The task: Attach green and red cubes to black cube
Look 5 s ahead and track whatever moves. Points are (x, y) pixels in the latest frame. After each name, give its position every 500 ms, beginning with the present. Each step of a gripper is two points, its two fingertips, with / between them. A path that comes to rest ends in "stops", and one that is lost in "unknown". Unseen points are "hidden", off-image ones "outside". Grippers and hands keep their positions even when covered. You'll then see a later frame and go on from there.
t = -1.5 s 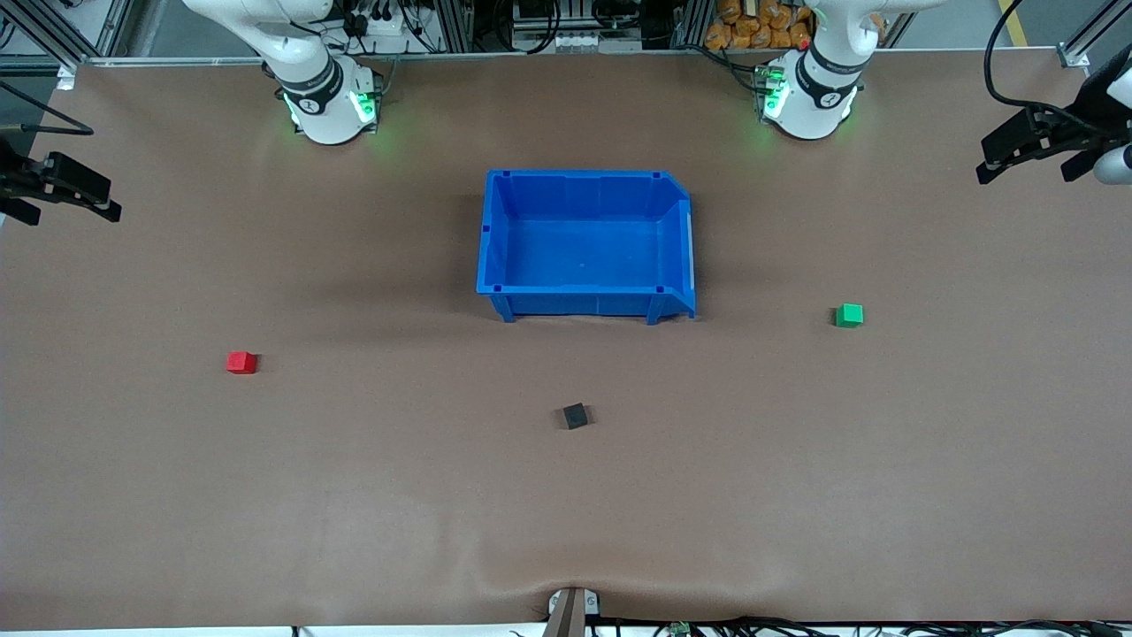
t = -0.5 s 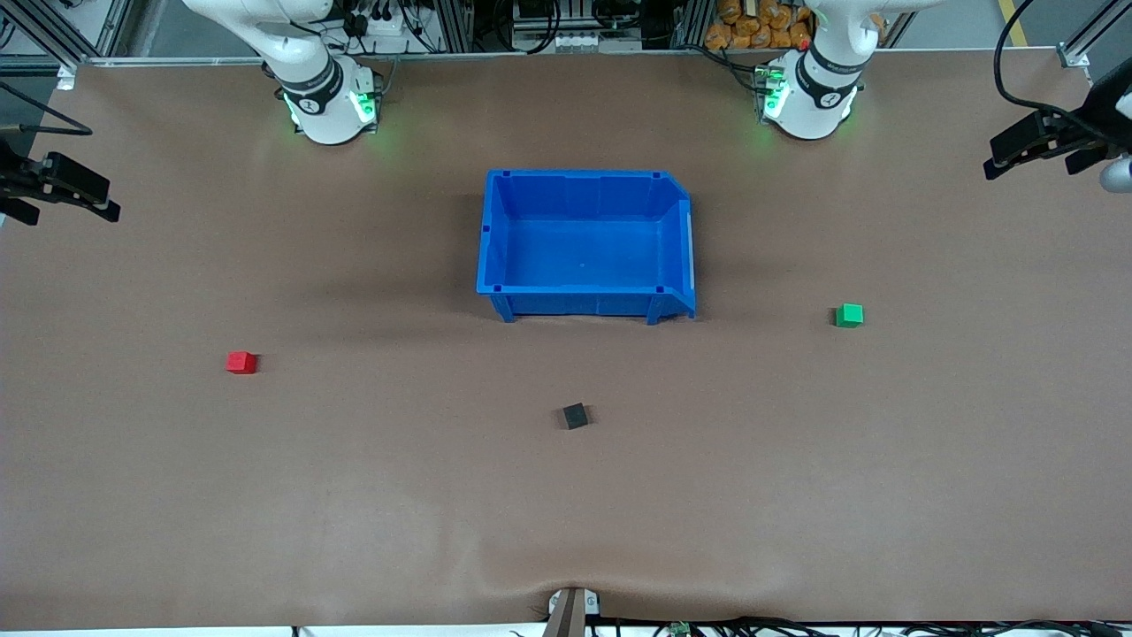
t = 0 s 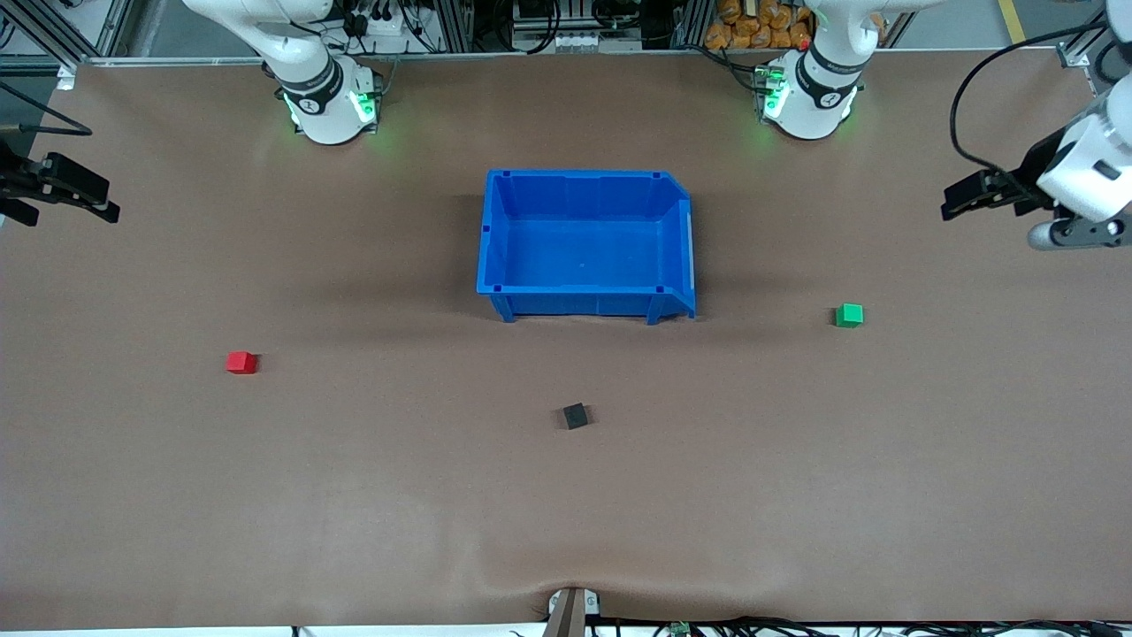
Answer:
left gripper: (117, 218)/(108, 186) (117, 217)/(109, 185) (118, 216)/(109, 185) (119, 218)/(111, 187) (123, 228)/(114, 200) (127, 239)/(118, 213) (134, 253)/(126, 228) (143, 267)/(136, 245) (153, 283)/(147, 262) (165, 295)/(159, 273) (174, 306)/(169, 285)
right gripper: (943, 216)/(945, 191) (923, 238)/(925, 216) (904, 260)/(905, 240) (886, 280)/(886, 262) (872, 294)/(871, 278) (857, 308)/(856, 294) (846, 316)/(844, 302) (838, 321)/(837, 305) stops

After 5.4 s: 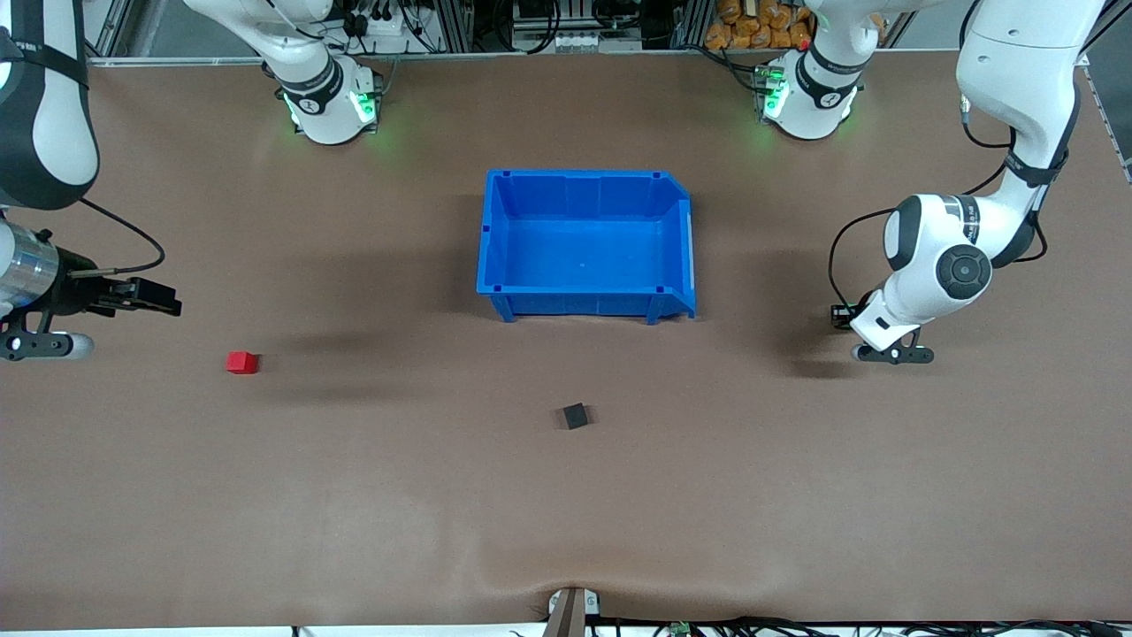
green cube: hidden hidden hidden hidden (794, 361) (779, 367) (736, 388) (685, 411) (643, 419) (615, 419) (605, 414)
left gripper: (180, 313)/(175, 294) (189, 322)/(186, 304) (194, 329)/(191, 313) (199, 340)/(195, 325) (203, 350)/(200, 337) (210, 358)/(207, 346) (216, 364)/(214, 351) (221, 368)/(219, 357) (227, 374)/(226, 364) (233, 380)/(231, 369) (242, 383)/(240, 373)
right gripper: (837, 326)/(835, 308) (835, 327)/(833, 310) (849, 322)/(847, 305) (827, 343)/(829, 323) (804, 365)/(810, 341) (779, 381)/(788, 356) (740, 402)/(747, 375) (689, 425)/(694, 398) (648, 431)/(650, 405) (620, 433)/(622, 407) (611, 427)/(610, 402)

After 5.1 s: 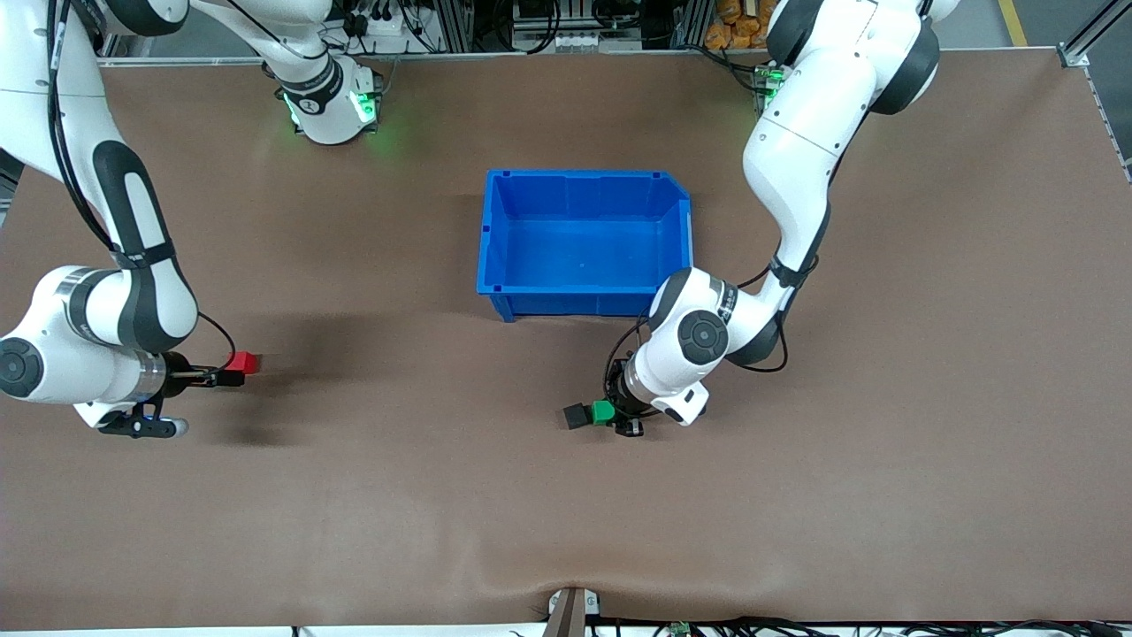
red cube: (241, 363) (241, 363) (241, 363) (241, 363) (242, 363) (243, 364) (244, 365) (248, 367) (256, 371) (276, 377) (295, 381)
left gripper: (244, 384)/(242, 373) (254, 382)/(252, 371) (260, 380)/(258, 370) (262, 379)/(258, 368) (260, 379)/(256, 368) (258, 380)/(254, 367) (257, 381)/(251, 366) (257, 386)/(253, 368) (260, 392)/(263, 373) (274, 400)/(283, 379) (290, 406)/(300, 380)
right gripper: (608, 425)/(607, 400) (603, 420)/(601, 393) (601, 411)/(600, 386) (601, 408)/(600, 381) (610, 407)/(606, 385) (621, 407)/(615, 391) (638, 405)/(629, 394) (741, 372)/(727, 358) (850, 317)/(836, 301) (958, 249)/(952, 230) (1021, 198)/(1024, 171)

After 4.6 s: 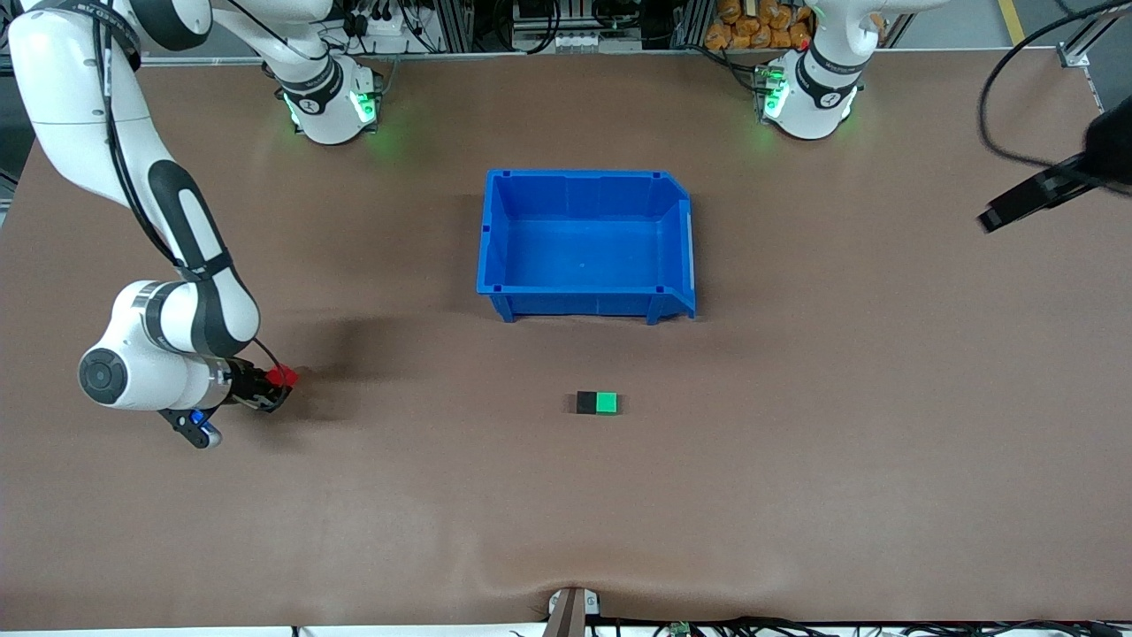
red cube: (281, 379) (300, 381) (317, 383) (332, 385) (347, 386) (361, 386) (374, 387) (387, 389) (400, 392) (416, 395) (435, 398)
left gripper: (278, 402)/(288, 380) (294, 407)/(305, 380) (310, 409)/(318, 378) (327, 409)/(331, 376) (342, 407)/(345, 375) (357, 405)/(358, 375) (371, 404)/(371, 376) (384, 406)/(384, 378) (398, 408)/(398, 379) (413, 410)/(413, 382) (432, 414)/(432, 386)
right gripper: (987, 230)/(983, 211) (1033, 187)/(1039, 156) (1040, 170)/(1049, 137) (1031, 171)/(1040, 137) (1021, 174)/(1028, 140) (1008, 176)/(1014, 142) (999, 177)/(1004, 143) (993, 178)/(998, 143) (988, 178)/(992, 143) stops

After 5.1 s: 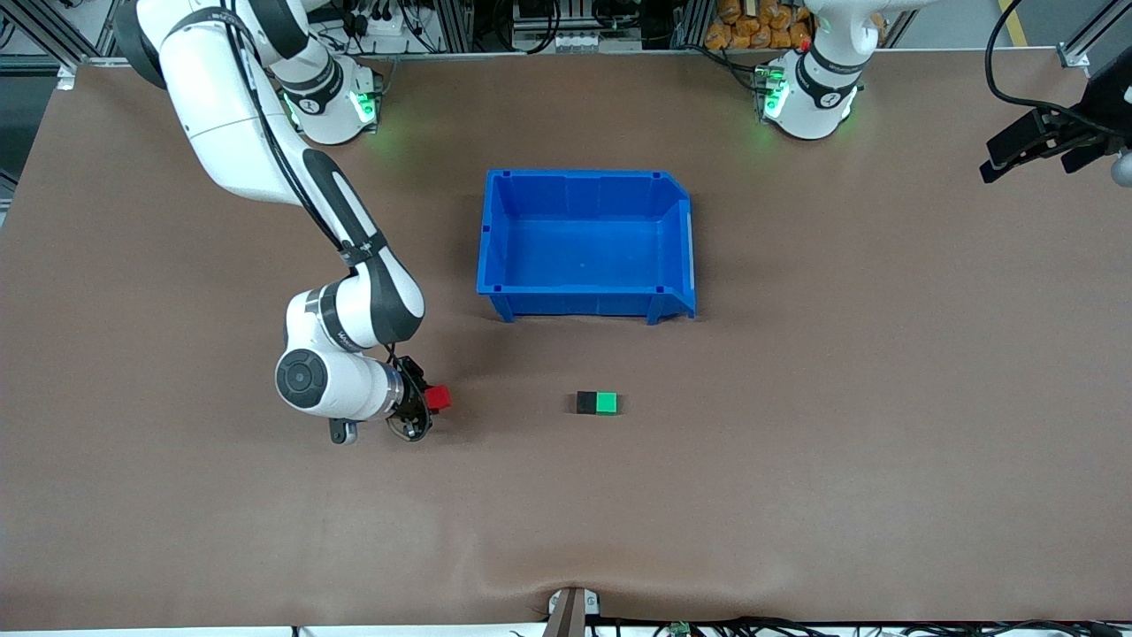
red cube: (437, 398) (450, 400) (463, 402) (474, 404) (487, 407) (500, 409) (514, 410) (525, 409) (537, 408) (546, 406) (554, 404)
left gripper: (433, 414)/(433, 386) (447, 416)/(446, 388) (459, 418)/(458, 389) (470, 420)/(469, 391) (483, 422)/(481, 392) (496, 423)/(495, 394) (508, 425)/(508, 396) (520, 423)/(520, 395) (531, 422)/(531, 393) (541, 420)/(541, 393) (549, 418)/(549, 392)

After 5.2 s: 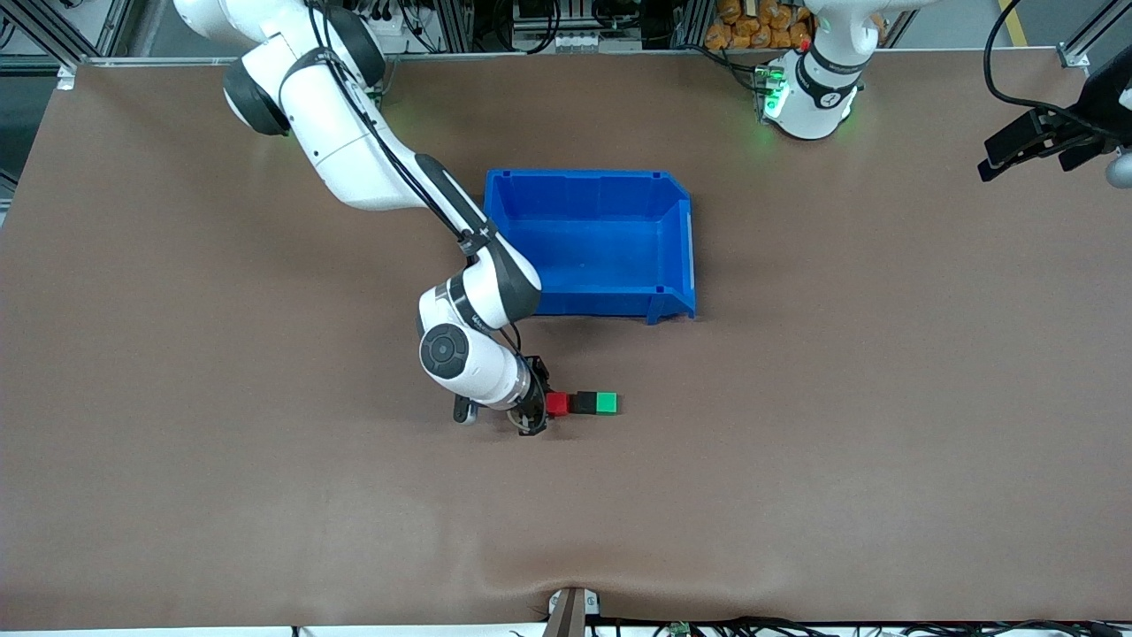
left gripper: (552, 418)/(552, 391) (557, 418)/(557, 389) (560, 416)/(560, 388) (561, 417)/(561, 386) (559, 421)/(561, 384) (556, 426)/(558, 382) (552, 430)/(556, 381) (548, 436)/(552, 382) (541, 441)/(546, 387) (534, 443)/(539, 389) (525, 446)/(529, 391)
right gripper: (982, 179)/(985, 143) (982, 179)/(985, 143) (979, 179)/(982, 143) (978, 179)/(982, 143) (977, 179)/(980, 144) (973, 180)/(976, 147) (970, 181)/(972, 149) (968, 182)/(969, 150) (967, 184)/(968, 152) stops

